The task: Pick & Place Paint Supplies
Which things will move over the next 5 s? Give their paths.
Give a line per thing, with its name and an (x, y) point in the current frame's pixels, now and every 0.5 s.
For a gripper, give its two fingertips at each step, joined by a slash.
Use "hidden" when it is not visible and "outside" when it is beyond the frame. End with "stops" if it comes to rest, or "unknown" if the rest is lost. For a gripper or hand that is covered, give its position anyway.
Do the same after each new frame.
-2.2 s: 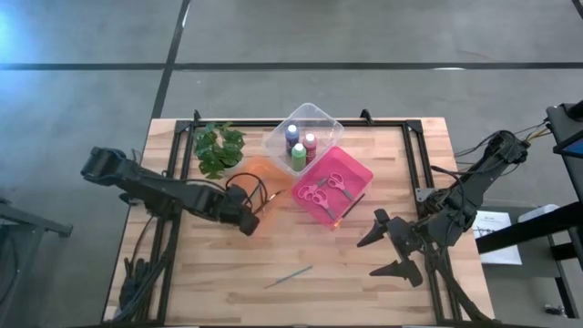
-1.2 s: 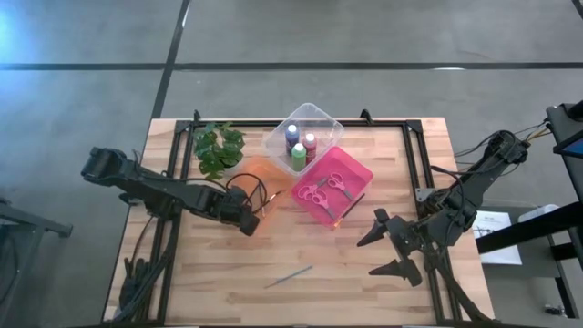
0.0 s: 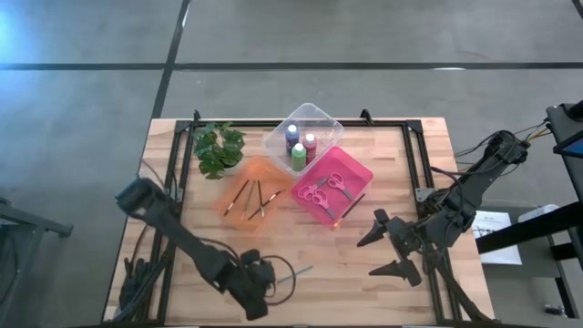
light blue paintbrush: (289, 277) (289, 277) (289, 277) (289, 277) (289, 277) (286, 275) (280, 271) (273, 267) (270, 265) hidden hidden
robot's left gripper: (270, 286)/(270, 289) (271, 287)/(271, 289) (271, 281)/(271, 283) (272, 280)/(273, 286) (272, 281)/(273, 287) (272, 282)/(272, 283) (273, 278)/(273, 278) (274, 273)/(274, 273) (266, 251)/(266, 251) (249, 220)/(249, 220) (251, 205)/(251, 205)

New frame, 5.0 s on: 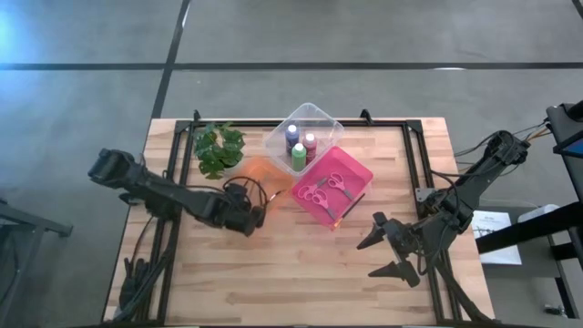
robot's left gripper: (251, 205)/(251, 205) (251, 207)/(251, 207) (250, 206)/(251, 207) (250, 205)/(252, 205) (251, 204)/(252, 205) (252, 202)/(255, 203) (258, 198)/(264, 201) (273, 186)/(278, 191) (270, 186)/(275, 192) (257, 172)/(262, 178) (236, 163)/(242, 168)
robot's right gripper: (368, 275)/(358, 249) (368, 275)/(357, 249) (368, 275)/(357, 249) (368, 275)/(357, 249) (368, 275)/(357, 249) (368, 275)/(357, 249) (367, 274)/(358, 248) (361, 260)/(362, 240) (347, 263)/(351, 242) (328, 260)/(344, 247) (321, 252)/(340, 243)

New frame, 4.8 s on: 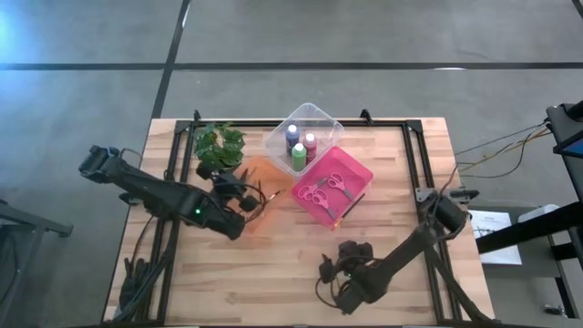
black paintbrush with orange bristles: (349, 211) (349, 211) (349, 211) (349, 211) (349, 211) (348, 212) (340, 222) (327, 250) (322, 254) (319, 251) (315, 241)
robot's left gripper: (243, 163)/(249, 168) (234, 166)/(240, 171) (240, 173)/(246, 177) (240, 173)/(246, 177) (241, 174)/(247, 179) (242, 174)/(247, 178) (243, 173)/(248, 178) (244, 173)/(249, 178) (259, 207)/(259, 216) (278, 218)/(276, 227) (298, 231)/(294, 242)
robot's right gripper: (323, 253)/(342, 245) (325, 243)/(344, 235) (325, 236)/(345, 229) (326, 231)/(345, 225) (328, 230)/(345, 225) (332, 232)/(339, 230) (327, 243)/(327, 243) (321, 271)/(321, 271) (326, 284)/(326, 284) (324, 267)/(325, 266) (318, 254)/(318, 254)

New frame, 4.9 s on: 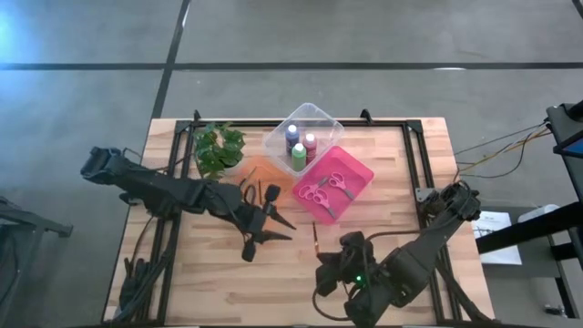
black paintbrush with orange bristles: (316, 242) (312, 236) (309, 233) (308, 231) (307, 229) (308, 222) (303, 214) (278, 205) (261, 200) (258, 205) (258, 206)
robot's left gripper: (295, 230)/(291, 239) (308, 231)/(302, 244) (313, 230)/(309, 241) (314, 228)/(310, 238) (311, 231)/(309, 234) (310, 224)/(310, 226) (309, 217)/(308, 219) (279, 209)/(278, 210) (265, 198)/(266, 200) stops
robot's right gripper: (319, 254)/(320, 254) (314, 249)/(314, 249) (310, 244)/(311, 244) (310, 243)/(310, 243) (310, 241)/(310, 241) (307, 242)/(307, 242) (307, 246)/(307, 245) (309, 246)/(310, 246) (315, 241)/(316, 241) (340, 236)/(340, 236) (346, 245)/(346, 244)

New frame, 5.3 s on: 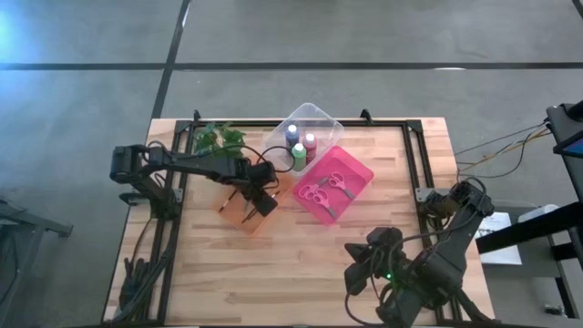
robot's left gripper: (263, 201)/(264, 202) (263, 198)/(265, 201) (265, 196)/(268, 200) (255, 194)/(257, 198) (260, 209)/(259, 214) (260, 202)/(260, 203) (246, 202)/(246, 203) (240, 202)/(240, 203) (236, 203)/(235, 204) stops
robot's right gripper: (346, 245)/(346, 245) (346, 245)/(346, 244) (346, 244)/(346, 244) (347, 241)/(347, 241) (347, 236)/(347, 236) stops

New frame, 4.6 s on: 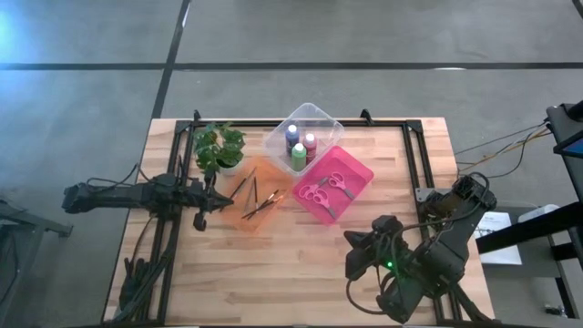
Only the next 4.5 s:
robot's right gripper: (345, 232)/(345, 232) (345, 232)/(345, 232) (337, 221)/(337, 221) (292, 228)/(292, 227) (306, 221)/(306, 221) (334, 207)/(334, 206) (352, 200)/(352, 200) (362, 210)/(362, 210) (367, 214)/(367, 214) (364, 201)/(364, 200)

